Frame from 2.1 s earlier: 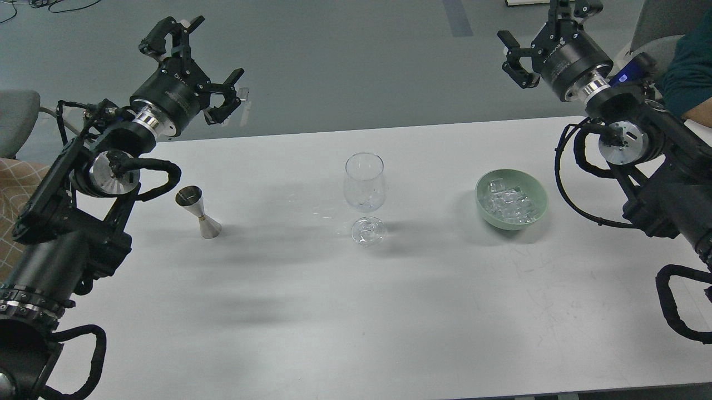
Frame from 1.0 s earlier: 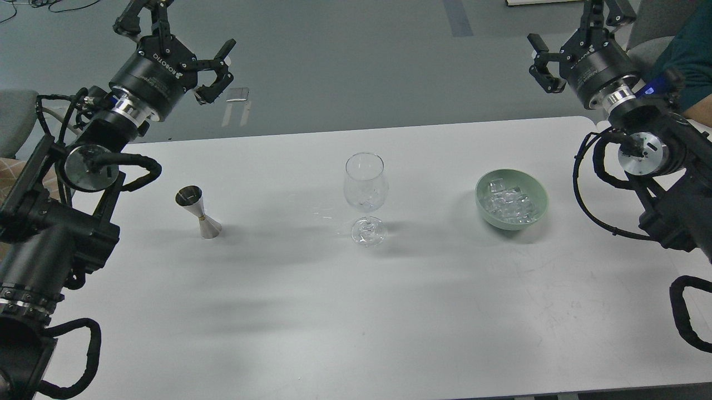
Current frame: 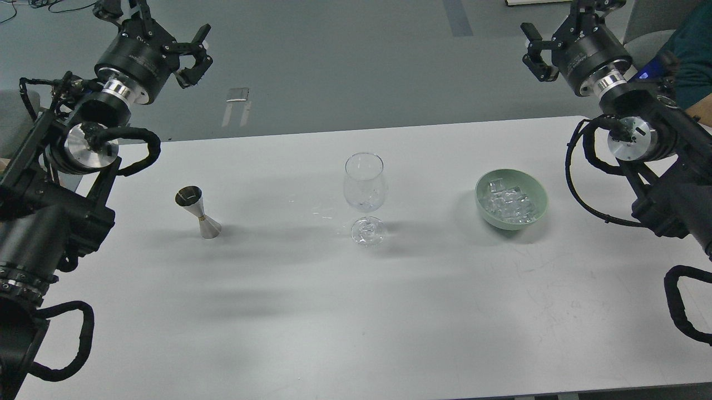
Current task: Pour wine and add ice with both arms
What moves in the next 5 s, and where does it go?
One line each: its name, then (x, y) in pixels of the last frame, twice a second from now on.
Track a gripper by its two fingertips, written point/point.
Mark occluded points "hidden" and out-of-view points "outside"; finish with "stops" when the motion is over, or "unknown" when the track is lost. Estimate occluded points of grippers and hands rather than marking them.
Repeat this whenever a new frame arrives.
robot's left gripper: outside/(203, 24) outside/(215, 30) outside/(211, 32) outside/(205, 16) outside/(213, 14) outside/(213, 16) outside/(216, 24) outside/(203, 8) (72, 3)/(138, 51) (14, 139)/(82, 166) (83, 230)/(138, 246)
robot's right gripper: outside/(526, 25) outside/(519, 25) outside/(524, 19) outside/(516, 26) outside/(516, 26) outside/(515, 27) outside/(515, 24) outside/(519, 22) outside/(524, 23) outside/(518, 30) outside/(518, 37)

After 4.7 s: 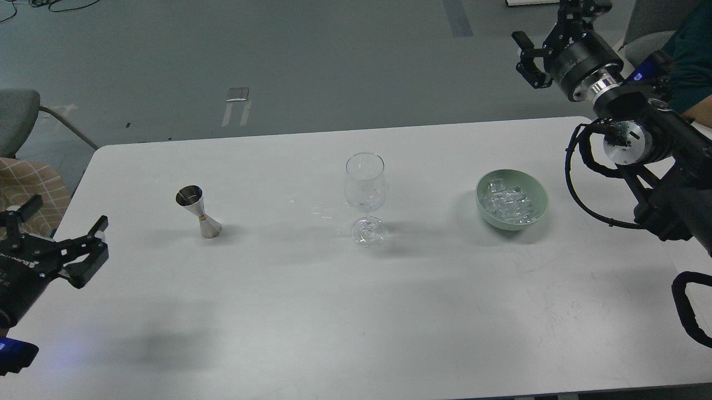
steel jigger: (199, 212) (199, 212) (199, 212) (199, 212) (199, 212) (193, 212) (194, 210) (197, 194) (203, 156) (228, 127) (266, 129)
robot's left gripper: (45, 206)/(105, 225) (130, 233)/(180, 249) (156, 223)/(202, 235) (167, 208)/(210, 220) (183, 203)/(221, 213) (192, 206)/(212, 211) (201, 205)/(203, 205) (203, 196)/(203, 196) (209, 153)/(209, 153) (231, 115)/(231, 115) (277, 128)/(277, 128)
robot's right gripper: outside/(517, 34) outside/(518, 40) outside/(519, 47) outside/(518, 48) (550, 3)/(520, 52) (549, 14)/(521, 62) (549, 16)/(520, 64) (550, 16)/(521, 64) (550, 18)/(521, 66) stops

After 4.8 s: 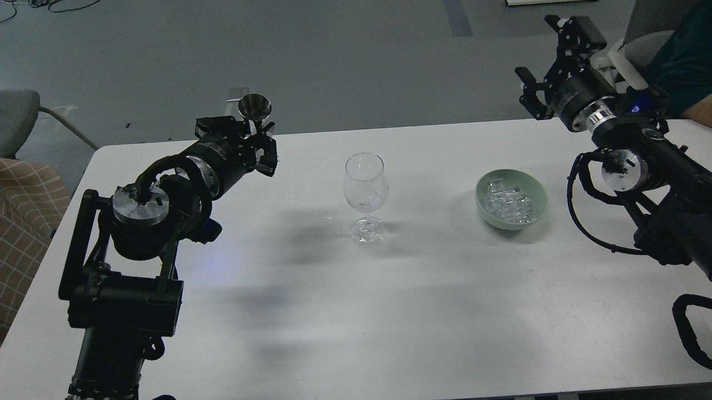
steel jigger: (257, 124) (280, 136) (303, 148) (309, 147) (311, 144) (312, 145) (315, 147) (317, 148) (317, 148) (320, 148) (324, 147)
robot's left gripper: (262, 121)/(262, 121) (294, 137)/(294, 137) (310, 143)/(310, 143) (318, 142)/(318, 142) (319, 140)/(319, 140) (320, 141)/(320, 141) (316, 137)/(316, 137) (323, 140)/(323, 140) (323, 140)/(323, 140) (322, 138)/(322, 138) (328, 140)/(328, 140)
robot's right gripper: (548, 22)/(520, 69) (549, 27)/(520, 73) (548, 31)/(520, 78) (545, 36)/(517, 82) stops

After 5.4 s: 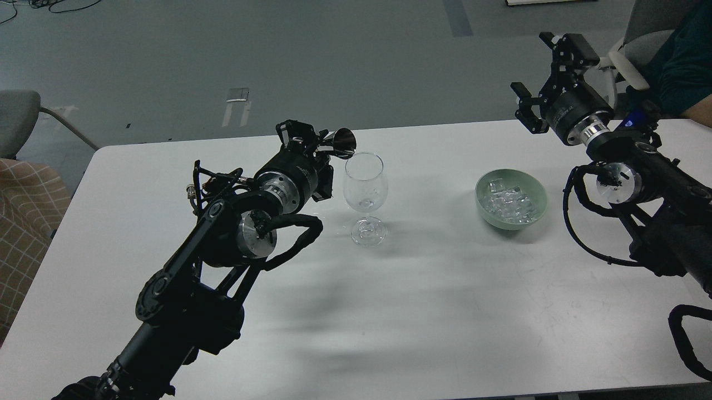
steel jigger: (323, 146) (327, 145) (328, 145) (324, 136) (323, 125) (322, 118) (301, 112) (243, 129) (214, 185) (205, 213) (204, 221)
robot's left gripper: (327, 137)/(327, 137) (329, 136)/(329, 136) (329, 133)/(329, 133) (321, 121)/(321, 121) (326, 110)/(326, 110) (328, 98)/(328, 98) (309, 102)/(309, 102) (245, 112)/(245, 112) (214, 176)/(220, 178) (201, 203)/(216, 208) (201, 209)/(218, 215)
robot's right gripper: (543, 39)/(515, 84) (543, 39)/(516, 85) (543, 44)/(516, 89) (543, 44)/(516, 89) (543, 44)/(516, 89) (543, 44)/(516, 89) (543, 44)/(516, 89) (543, 46)/(516, 91) (536, 52)/(511, 96) (532, 58)/(507, 102) (530, 61)/(506, 104)

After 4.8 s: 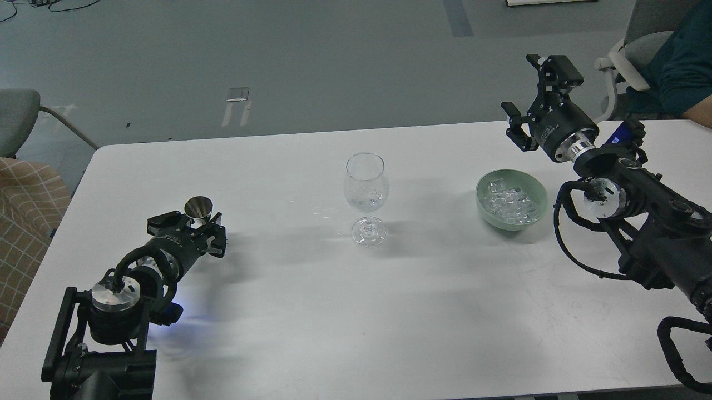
robot's left gripper: (201, 210)/(218, 215) (191, 204)/(226, 216) (183, 205)/(226, 219) (167, 234)/(210, 245) (96, 201)/(147, 218) outside/(32, 129) (13, 2)/(78, 52) outside/(109, 50) (67, 2)/(120, 52) stops
robot's right gripper: (529, 61)/(506, 104) (529, 61)/(506, 104) (529, 60)/(505, 104) (530, 59)/(506, 103) (532, 61)/(508, 104) (538, 37)/(522, 83) (545, 84)/(568, 102) (522, 170)/(559, 163) (491, 193)/(523, 183) stops

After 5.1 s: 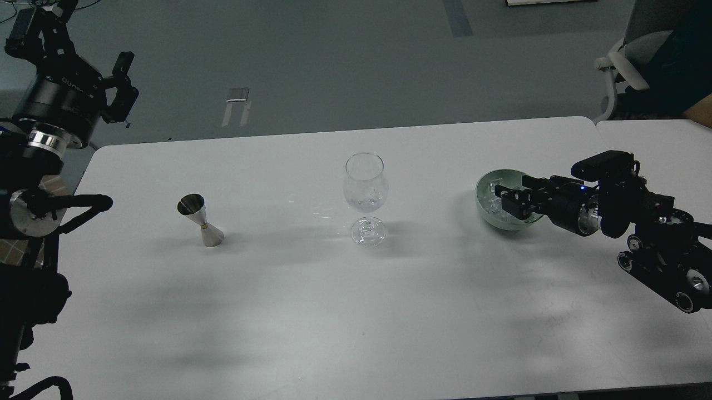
clear ice cube: (503, 196) (503, 196) (503, 196) (505, 194) (504, 187) (501, 101) (393, 109) (352, 135) (359, 137) (361, 154) (350, 162)
robot's left gripper: (72, 1)/(125, 51) (71, 0)/(124, 50) outside/(123, 45) outside/(125, 43) outside/(125, 43) outside/(124, 40) outside/(124, 41) outside/(123, 38) outside/(130, 41) stops
robot's right gripper: (497, 194)/(522, 185) (498, 196)/(522, 187) (497, 196)/(519, 187) (502, 195)/(511, 191) (506, 185)/(506, 185) (499, 94)/(499, 94) (384, 111)/(384, 110) (349, 136)/(350, 136) (360, 133)/(360, 133) (361, 151)/(361, 150) (346, 162)/(350, 157)

